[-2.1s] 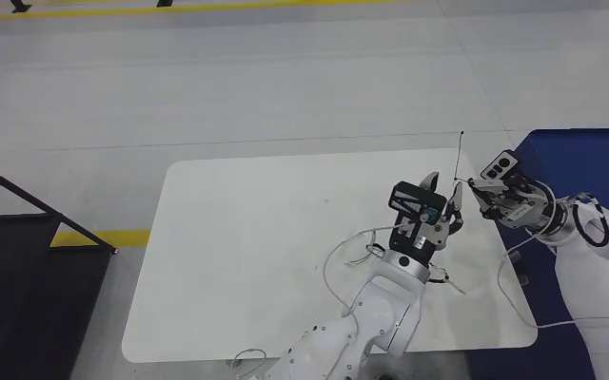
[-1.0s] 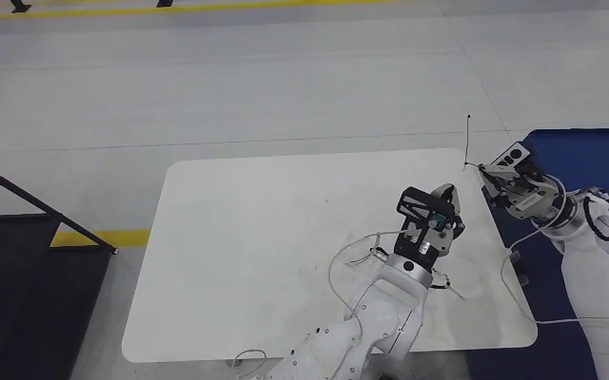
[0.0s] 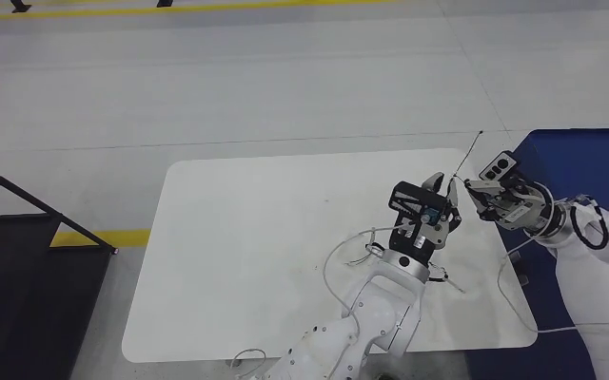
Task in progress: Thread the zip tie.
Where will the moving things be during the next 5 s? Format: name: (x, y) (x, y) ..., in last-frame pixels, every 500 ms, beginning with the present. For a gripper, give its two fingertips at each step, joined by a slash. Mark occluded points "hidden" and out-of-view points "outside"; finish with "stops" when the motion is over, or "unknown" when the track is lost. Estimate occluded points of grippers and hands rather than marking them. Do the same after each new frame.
black zip tie: (467, 156) (455, 158) (456, 159) (455, 161) (455, 163) (454, 166) (450, 161) (456, 166) (463, 170) (465, 172) (460, 169)
robot's left gripper: (445, 174)/(455, 178) (446, 176)/(458, 180) (444, 175)/(455, 179) (451, 181)/(452, 181) (450, 186)/(451, 187) (450, 190)/(451, 190) (443, 183)/(444, 184) (447, 189)/(448, 189) (453, 193)/(454, 194) stops
robot's right gripper: (466, 184)/(465, 185) (465, 183)/(465, 183) (465, 183)/(464, 184) (458, 184)/(458, 185) (476, 178)/(475, 178) (484, 165)/(483, 165) (470, 189)/(457, 202) (469, 190)/(461, 199) (464, 195)/(463, 196) (479, 185)/(478, 186) (488, 172)/(488, 173)

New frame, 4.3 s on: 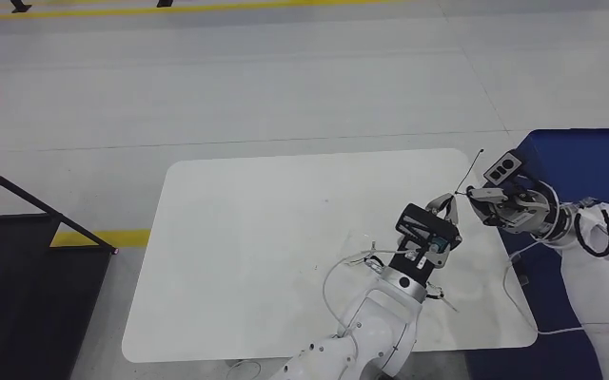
black zip tie: (467, 174) (462, 170) (457, 166) (453, 163) (453, 163) (453, 163) (453, 163) (453, 163) (453, 166) (453, 169) (453, 171)
black zip tie: (482, 200) (478, 199) (474, 198) (471, 196) (471, 196) (471, 196) (471, 196) (471, 196) (468, 199) stops
robot's left gripper: (454, 194)/(455, 195) (454, 197)/(455, 197) (448, 192)/(449, 193) (444, 185)/(445, 185) (444, 185)/(445, 185) (444, 185)/(445, 185) (444, 185)/(445, 185) (444, 185)/(445, 185) (442, 186)/(443, 187) (442, 191)/(443, 192) (438, 190)/(439, 190)
robot's right gripper: (467, 194)/(466, 194) (486, 177)/(485, 177) (500, 160)/(500, 160) (505, 150)/(472, 179) (534, 137)/(465, 195) (534, 137)/(465, 195) (534, 137)/(465, 195) (534, 137)/(465, 195) (485, 166)/(450, 207) (462, 198)/(461, 198) (472, 180)/(446, 210)

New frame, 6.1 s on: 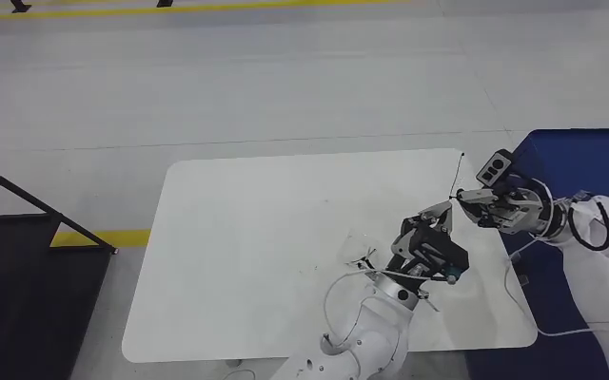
black zip tie: (456, 179) (452, 190) (442, 183) (436, 189) (430, 187) (426, 177) (421, 172) (418, 170) (422, 169) (426, 171) (432, 176)
black zip tie: (477, 204) (475, 197) (473, 187) (473, 187) (467, 187) (462, 180) (456, 178) (452, 180) (452, 178) (454, 176) (458, 175)
robot's left gripper: (449, 200)/(450, 200) (459, 209)/(459, 210) (457, 217)/(457, 218) (429, 196)/(429, 197) (399, 187)/(442, 212) (381, 184)/(455, 217) (427, 189)/(442, 194) (424, 183)/(431, 185) (419, 181)/(427, 184) (425, 182)/(426, 183) (437, 196)/(438, 197)
robot's right gripper: (457, 197)/(456, 198) (466, 186)/(465, 187) (469, 180)/(469, 180) (467, 179)/(466, 180) (463, 175)/(463, 176) (459, 168)/(459, 168) (450, 171)/(450, 172) (446, 174)/(446, 174) (449, 169)/(448, 170) (445, 173)/(444, 174) (463, 159)/(462, 159)

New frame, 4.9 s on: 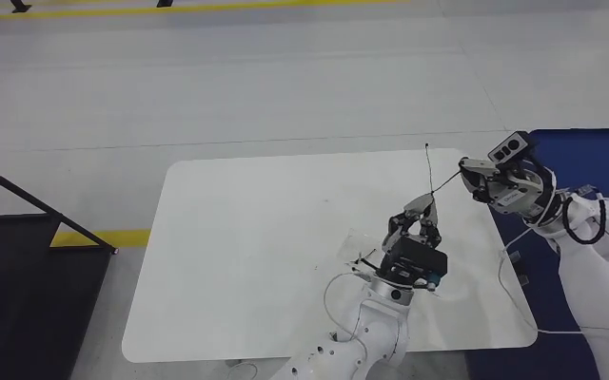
black zip tie: (430, 173) (420, 167) (424, 167) (435, 175) (441, 178) (445, 180) (438, 187) (436, 211) (441, 201) (417, 174) (411, 170)
black zip tie: (456, 175) (449, 180) (447, 196) (454, 206) (460, 208) (463, 207) (464, 204) (456, 200) (461, 192) (440, 195) (433, 198)
robot's left gripper: (432, 192)/(433, 192) (436, 197)/(437, 198) (418, 187)/(419, 187) (429, 195)/(430, 195) (435, 198)/(435, 199) (441, 201)/(441, 201) (444, 203)/(445, 204) (454, 215)/(454, 215) (451, 220)/(451, 220) (407, 189)/(408, 190) (399, 191)/(400, 192)
robot's right gripper: (459, 162)/(459, 163) (470, 150)/(469, 151) (460, 182)/(431, 227) (467, 172)/(435, 218) (447, 189)/(436, 207) (447, 193)/(442, 202) (445, 198)/(445, 199) (446, 195)/(446, 195) (460, 176)/(460, 177) (478, 151)/(474, 155) (505, 158)/(515, 124)

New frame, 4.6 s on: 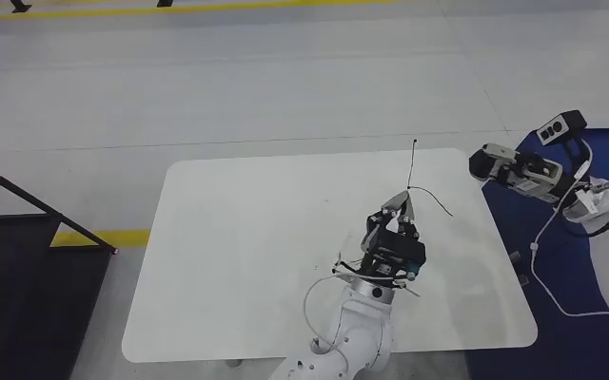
black zip tie: (411, 168) (411, 170) (410, 172) (412, 175) (422, 183) (430, 190) (432, 192) (427, 193) (432, 192) (430, 193) (428, 194)
black zip tie: (434, 196) (432, 199) (431, 202) (431, 207) (438, 214) (445, 221) stops
robot's left gripper: (407, 189)/(407, 190) (398, 188)/(399, 189) (400, 190)/(401, 190) (408, 199)/(409, 199) (416, 207)/(417, 208) (419, 209)/(419, 209) (424, 213)/(424, 213) (422, 214)/(423, 214) (418, 211)/(419, 211) stops
robot's right gripper: (485, 146)/(470, 159) (504, 161)/(542, 111) (448, 216)/(495, 141) (425, 233)/(453, 174) (420, 214)/(433, 184) (419, 214)/(426, 198) (421, 210)/(423, 205) (421, 208)/(422, 207) (417, 213)/(417, 212) (419, 219)/(421, 212) (419, 216)/(426, 200)

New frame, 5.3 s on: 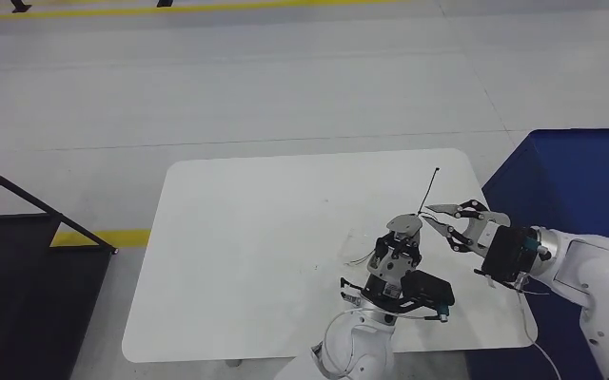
black zip tie: (426, 195) (425, 196) (426, 209) (433, 206) (436, 197) (431, 198) (426, 208) (441, 189) (440, 190) (433, 199) (427, 203)
black zip tie: (444, 223) (446, 223) (445, 215) (450, 212) (452, 214) (445, 218) (443, 219) (455, 208) (454, 215) (449, 225) (444, 226)
robot's left gripper: (416, 213)/(416, 213) (419, 215)/(420, 216) (425, 220)/(426, 221) (434, 231)/(434, 232) (417, 214)/(418, 214) (425, 218)/(431, 221) (427, 216)/(428, 217) (436, 231)/(437, 232) (427, 219)/(428, 219) (401, 201)/(423, 209) (349, 190)/(411, 207)
robot's right gripper: (420, 217)/(424, 206) (422, 213)/(423, 210) (424, 206)/(424, 206) (430, 200)/(430, 199) (423, 208)/(423, 207) (418, 208)/(419, 208) (414, 213)/(415, 212) (429, 199)/(430, 198) (424, 205)/(424, 204) (419, 217)/(419, 216) (413, 219)/(414, 219)

